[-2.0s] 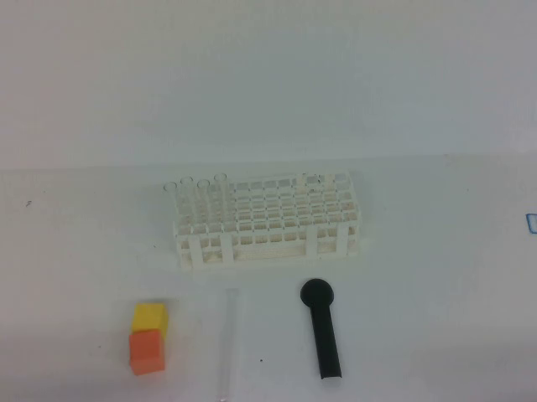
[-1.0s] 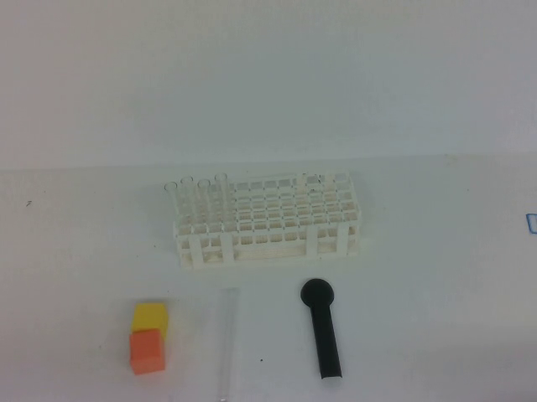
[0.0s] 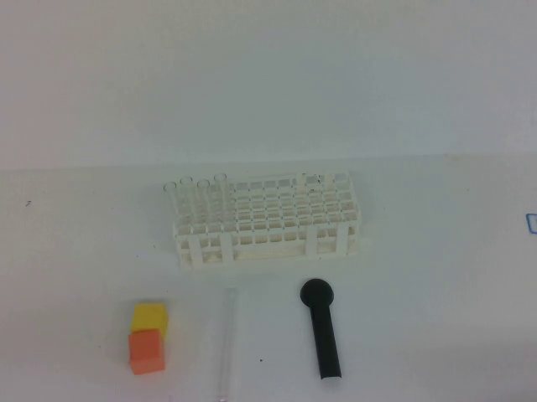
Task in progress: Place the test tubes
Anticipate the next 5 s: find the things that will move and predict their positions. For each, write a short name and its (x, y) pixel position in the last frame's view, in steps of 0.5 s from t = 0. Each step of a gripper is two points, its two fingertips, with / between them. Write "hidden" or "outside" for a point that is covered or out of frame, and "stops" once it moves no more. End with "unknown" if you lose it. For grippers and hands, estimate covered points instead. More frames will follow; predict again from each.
clear glass test tube: (228, 345) (228, 345) (228, 345) (228, 345) (228, 345) (228, 345) (222, 344) (266, 274) (343, 283) (359, 299) (409, 373)
left gripper: outside (20, 369)/(37, 365) (125, 385)/(142, 383) (197, 380)/(222, 380) (201, 355)/(241, 357) (201, 384)/(240, 386) (206, 388)/(224, 390) (240, 320)/(257, 318) (321, 351)/(329, 339) (344, 355)/(350, 344) (393, 392)/(397, 387)

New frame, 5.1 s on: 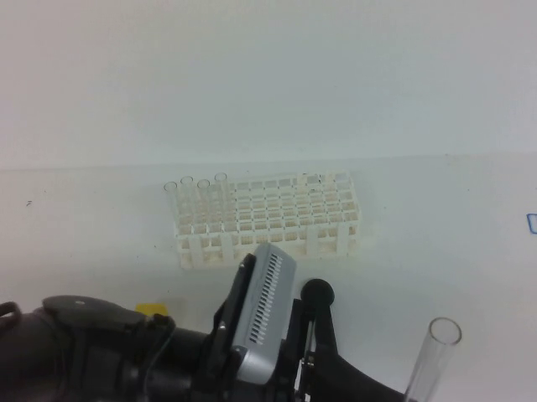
clear glass test tube: (422, 390) (404, 384) (404, 362) (401, 358) (399, 354) (405, 342) (455, 293) (473, 308) (453, 328) (406, 330) (341, 202)
left gripper: (404, 400)/(408, 398) (393, 400)/(396, 396) (393, 400)/(399, 386) (393, 400)/(399, 386) (393, 400)/(399, 385) (382, 400)/(394, 381) (393, 400)/(393, 392) (383, 400)/(385, 394) outside (79, 367)/(62, 346) (83, 369)/(65, 349)
right gripper: outside (512, 379)/(520, 353) (446, 395)/(453, 342) (404, 361)/(408, 320) (362, 328)/(364, 298) (360, 309)/(362, 281) (410, 255)/(420, 230) (429, 269)/(440, 245) (407, 294)/(417, 271) (357, 303)/(363, 281) (296, 171)/(305, 153)

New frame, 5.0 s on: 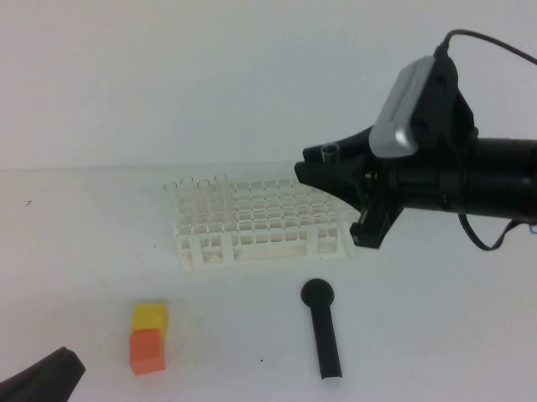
clear glass test tube: (341, 202) (346, 188) (351, 173) (336, 163) (286, 173) (256, 184) (245, 184) (237, 192) (238, 202) (242, 211) (242, 211)
right gripper: (296, 171)/(305, 153) (307, 155)/(317, 140) (317, 139)/(330, 127) (304, 125)/(321, 117) (255, 131)/(272, 124) (231, 144)/(247, 135) (222, 143)/(238, 134) (215, 152)/(230, 143) (214, 160)/(231, 150) (224, 147)/(248, 132) (300, 72)/(324, 57)

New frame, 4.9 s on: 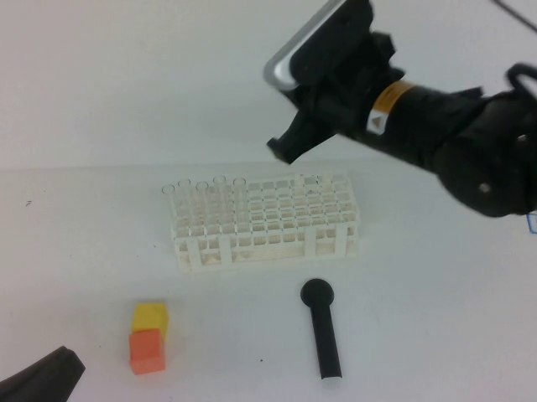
right gripper: (277, 82)/(300, 67) (394, 32)/(420, 17) (469, 21)/(493, 6) (514, 14)/(535, 0) outside outside outside outside outside outside outside

